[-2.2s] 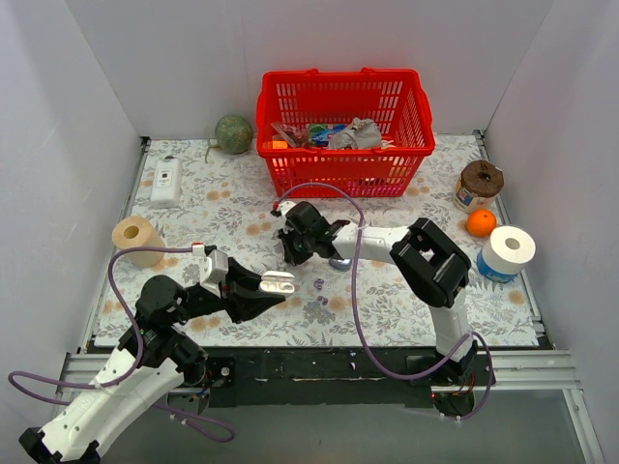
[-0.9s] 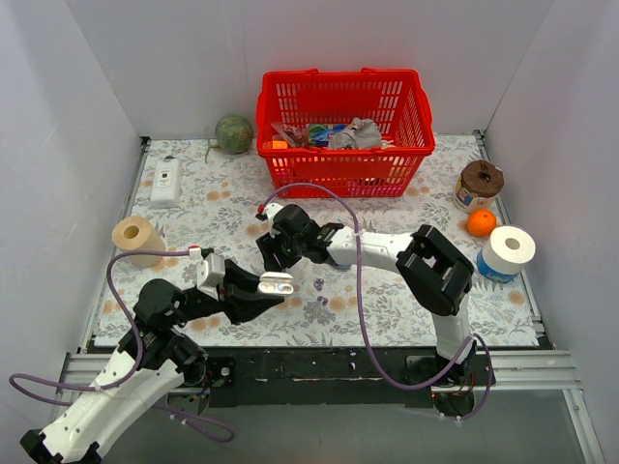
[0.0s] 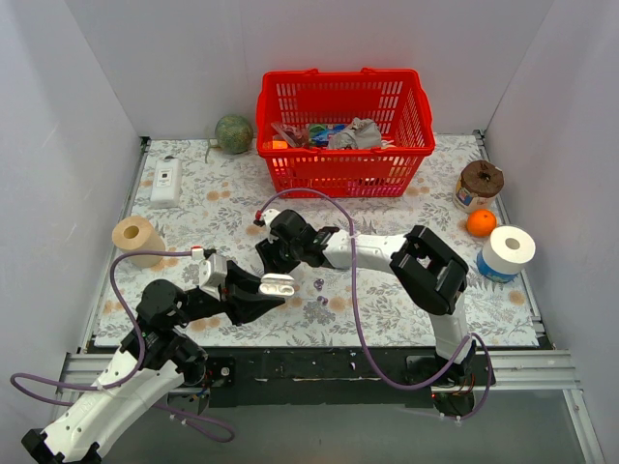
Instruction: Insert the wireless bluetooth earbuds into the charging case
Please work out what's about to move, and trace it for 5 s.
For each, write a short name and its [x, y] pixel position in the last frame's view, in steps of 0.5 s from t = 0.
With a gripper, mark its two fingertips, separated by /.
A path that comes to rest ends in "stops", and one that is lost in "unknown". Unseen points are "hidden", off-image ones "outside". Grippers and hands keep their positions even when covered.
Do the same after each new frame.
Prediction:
white charging case: [277, 285] [277, 285] [277, 285] [277, 285] [277, 285] [282, 281] [295, 277] [308, 282] [307, 285] stops
white earbud: hidden hidden hidden hidden hidden hidden [341, 240] [339, 281] [316, 284] [295, 283] [294, 283]
robot's left gripper: [282, 287]/[284, 297] [282, 287]/[284, 297] [282, 287]/[284, 298] [282, 287]/[284, 298] [282, 287]/[285, 298] [282, 281]/[285, 291] [305, 282]/[305, 292] [312, 288]/[311, 298] stops
robot's right gripper: [267, 273]/[279, 263] [268, 272]/[281, 263] [273, 268]/[283, 261] [279, 264]/[285, 260] [287, 259]/[287, 259] [322, 230]/[322, 230] [354, 248]/[354, 248] [341, 281]/[341, 281] [310, 292]/[310, 292] [298, 282]/[298, 282] [296, 282]/[296, 282]

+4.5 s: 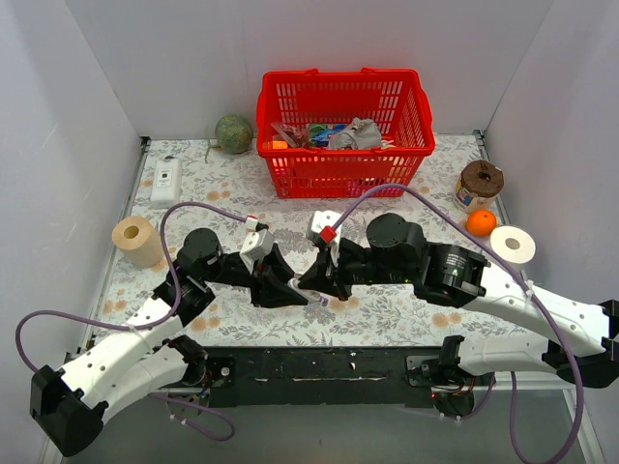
white charging case: [304, 287] [303, 287] [300, 282] [302, 278] [305, 280] [303, 280] [295, 269] [280, 243] hidden hidden [263, 236]
robot's left gripper: [310, 291]/[308, 301] [309, 291]/[307, 301] [310, 287]/[309, 298] [309, 288]/[309, 298] [308, 284]/[308, 295] [308, 280]/[308, 291] [307, 268]/[309, 278] [265, 246]/[272, 244] [268, 240]/[274, 238] [255, 241]/[269, 235] [216, 240]/[245, 224]
robot's right gripper: [298, 282]/[298, 282] [296, 282]/[296, 282] [295, 286]/[299, 275] [321, 248]/[323, 244] [314, 254]/[314, 254] [308, 268]/[308, 268] [326, 257]/[326, 257] [349, 273]/[349, 273] [347, 273]/[347, 273] [348, 271]/[348, 271] [352, 271]/[357, 268]

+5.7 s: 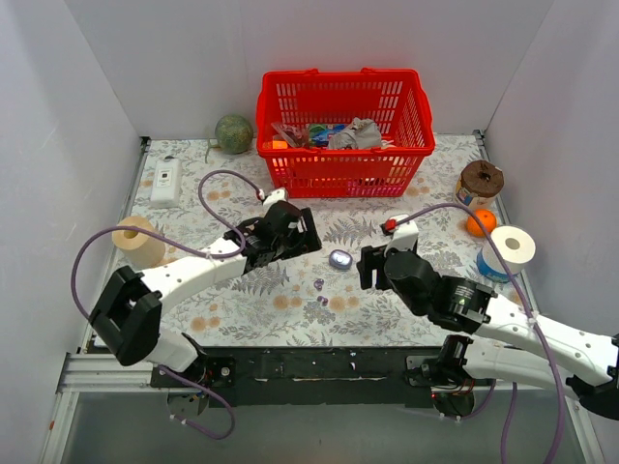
purple charging case: [340, 260] [340, 260] hidden hidden hidden hidden hidden [293, 270] [288, 269] stops
robot's left gripper: [285, 251]/[318, 242] [313, 253]/[347, 255] [319, 258]/[351, 266] [321, 256]/[352, 265] [323, 256]/[350, 265] [327, 257]/[348, 265] [316, 261]/[338, 268] [290, 254]/[309, 270] [283, 258]/[300, 280] stops
robot's right gripper: [359, 263]/[386, 256] [373, 261]/[400, 256] [376, 265]/[403, 259] [376, 264]/[404, 259] [377, 263]/[405, 258] [377, 263]/[405, 258] [375, 260]/[403, 254] [336, 247]/[361, 235] [296, 262]/[319, 241] [287, 272]/[310, 252] [288, 268]/[312, 249]

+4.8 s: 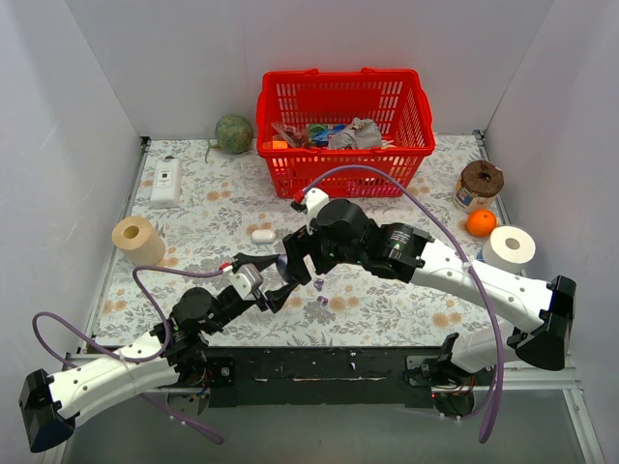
purple charging case: [287, 269] [287, 268] [288, 267] [289, 267] [291, 265] [294, 264] [295, 263] [298, 261] [305, 257] [319, 261] [318, 261]
robot's left gripper: [282, 257]/[299, 279] [281, 257]/[299, 279] [282, 256]/[300, 278] [284, 256]/[301, 278] [285, 256]/[302, 278] [286, 254]/[304, 277] [287, 254]/[304, 276] [287, 254]/[304, 276] [287, 248]/[310, 275] [292, 250]/[314, 284] [308, 258]/[323, 296]
robot's right gripper: [287, 269]/[311, 250] [292, 261]/[317, 244] [301, 260]/[326, 242] [287, 270]/[312, 250] [291, 266]/[316, 248] [302, 257]/[328, 241] [301, 254]/[314, 245] [300, 255]/[306, 251] [307, 249]/[307, 249] [322, 234]/[322, 234] [322, 245]/[322, 245]

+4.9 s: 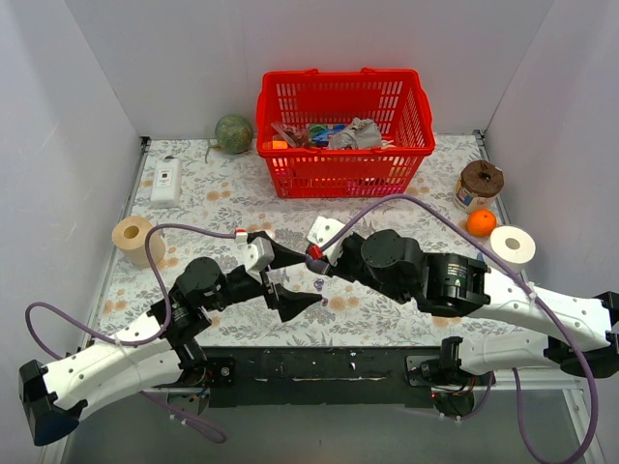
robot's left gripper: [307, 258]/[322, 296] [310, 251]/[326, 287] [315, 248]/[331, 283] [318, 249]/[332, 280] [318, 250]/[332, 282] [322, 264]/[327, 277] [318, 256]/[330, 284] [319, 257]/[329, 284] [322, 264]/[330, 286] [321, 262]/[330, 287] [325, 267]/[330, 283]
robot's right gripper: [322, 243]/[322, 243] [321, 248]/[321, 248] [320, 251]/[320, 251] [317, 255]/[317, 255] stops

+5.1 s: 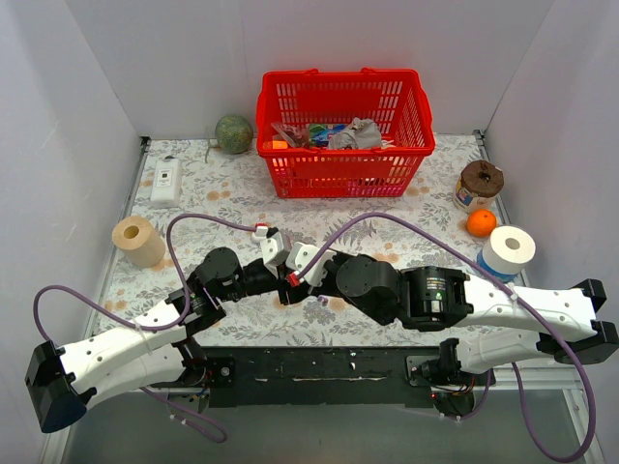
purple charging case: hidden hidden [295, 272] [267, 287] [263, 287] [272, 284] stops
purple earbud: [322, 301] [322, 301] [322, 301] [322, 301] [322, 301] [322, 301] hidden hidden hidden [324, 301] [327, 287]
robot's left gripper: [325, 270]/[329, 281] [324, 271]/[328, 282] [304, 273]/[308, 285] [277, 287]/[280, 300] [278, 281]/[282, 293] [285, 283]/[289, 295] [283, 285]/[287, 296] [283, 285]/[287, 296] [284, 285]/[288, 296] stops
robot's right gripper: [316, 256]/[316, 256] [315, 257]/[316, 255] [316, 254]/[334, 229] [326, 256]/[341, 246] [328, 287]/[338, 280] [323, 302]/[333, 293] [318, 297]/[326, 288] [319, 296]/[325, 289] [321, 296]/[324, 292] [322, 295]/[322, 295] [326, 280]/[326, 280]

